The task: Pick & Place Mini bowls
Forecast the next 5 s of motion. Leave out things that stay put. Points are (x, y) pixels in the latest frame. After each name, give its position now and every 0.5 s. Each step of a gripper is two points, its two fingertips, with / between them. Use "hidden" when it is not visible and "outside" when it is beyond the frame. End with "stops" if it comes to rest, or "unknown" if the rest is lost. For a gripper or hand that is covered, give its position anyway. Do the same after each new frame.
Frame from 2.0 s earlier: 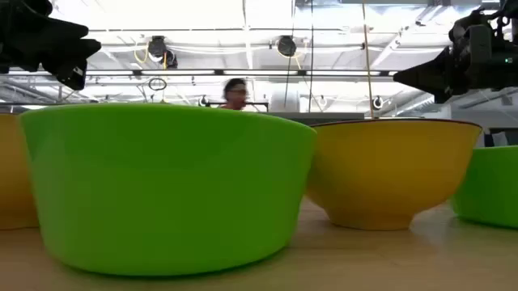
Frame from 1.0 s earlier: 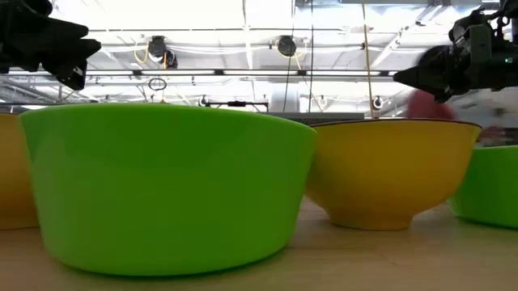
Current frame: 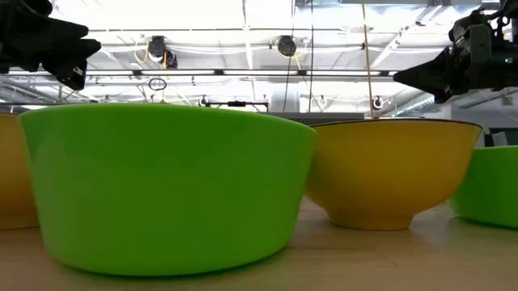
robot's right gripper: (396, 85)/(396, 85) (396, 85)/(396, 85) (396, 85)/(396, 85) (396, 85)/(396, 85) (396, 85)/(396, 85) (396, 85)/(396, 85) (396, 85)/(396, 85) (396, 85)/(396, 85) (396, 85)/(396, 85) outside outside

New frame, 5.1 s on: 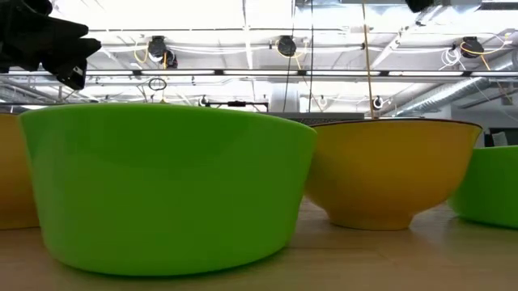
green plastic bowl: (503, 186) (503, 186) (503, 186) (503, 186) (503, 186) (511, 186) stops
yellow bowl with dark rim: hidden hidden hidden hidden hidden hidden (476, 141) (409, 50) (306, 5) (306, 58) (316, 92)
robot's right gripper: outside (509, 82)/(507, 88) outside outside outside outside (495, 123)/(495, 124) (388, 35)/(388, 35) (309, 18)/(309, 18) (323, 78)/(323, 78) (336, 98)/(336, 98)

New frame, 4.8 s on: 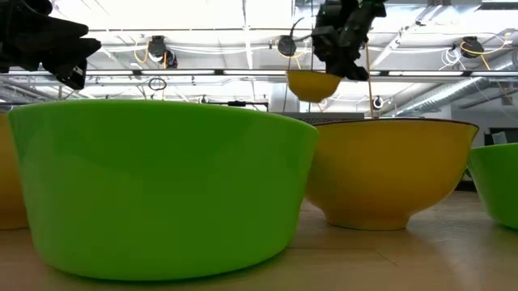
yellow bowl with dark rim: (313, 86) (320, 99) stops
robot's right gripper: (328, 87)/(328, 87) (334, 99)/(334, 99) (332, 99)/(332, 99) (333, 107)/(333, 107) (329, 103)/(331, 105) (323, 67)/(329, 75) outside outside outside outside outside

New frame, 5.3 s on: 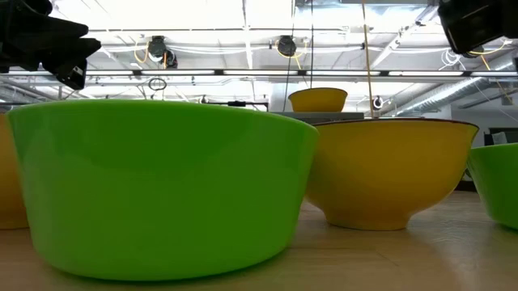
green plastic bowl: (514, 186) (514, 186) (514, 186) (516, 185) (516, 184) (516, 184) (516, 142) (463, 37) (374, 22) (281, 29) (265, 43)
robot's left gripper: (99, 41)/(85, 29) (99, 41)/(85, 29) (99, 42)/(85, 30) (99, 42)/(85, 30) (99, 42)/(85, 30) (99, 42)/(85, 30) (99, 41)/(85, 29) (99, 41)/(85, 29) (99, 41)/(85, 29) (99, 41)/(85, 29) outside
robot's right gripper: outside outside outside outside outside outside outside (447, 48)/(447, 48) (334, 7)/(334, 7) (304, 28)/(304, 28) (290, 39)/(290, 39)

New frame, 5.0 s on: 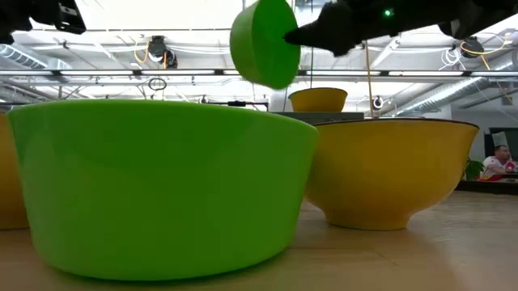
green plastic bowl: (265, 43) (272, 40) (269, 18) (273, 5) (268, 5) (262, 7) (242, 5) (216, 9) (215, 36) (219, 69) (222, 96)
robot's left gripper: outside outside outside (247, 2)/(254, 11) outside outside outside outside (205, 53)/(205, 53) (223, 95)/(223, 95) (210, 107)/(211, 107)
robot's right gripper: (290, 39)/(290, 39) (296, 35)/(296, 35) (292, 18)/(292, 18) (297, 4)/(297, 4) outside (291, 3)/(291, 3) (277, 40)/(281, 38) (296, 14)/(305, 10) outside (340, 9)/(349, 6) (340, 13)/(349, 10)

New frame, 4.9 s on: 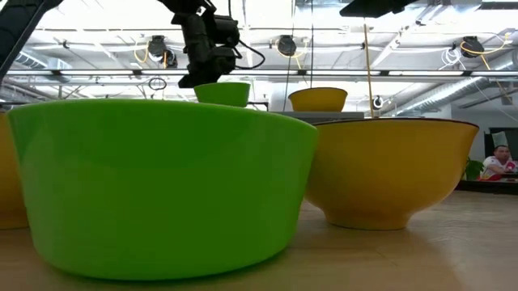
yellow bowl with dark rim: (382, 171) (382, 171) (382, 171) (382, 171) (382, 171) (382, 171) (382, 171) (384, 170) (416, 170) stops
robot's left gripper: (212, 107)/(212, 107) (213, 112)/(214, 112) (211, 114)/(216, 111) (208, 43)/(214, 35) (186, 1)/outside outside outside outside stops
robot's right gripper: (340, 13)/(349, 10) (340, 13)/(348, 10) (340, 13)/(348, 10) (340, 17)/(349, 14) (336, 2)/(339, 6) outside (403, 91)/(412, 101) (420, 136)/(431, 148) (463, 152)/(468, 151) (439, 132)/(446, 139) (417, 112)/(425, 130)

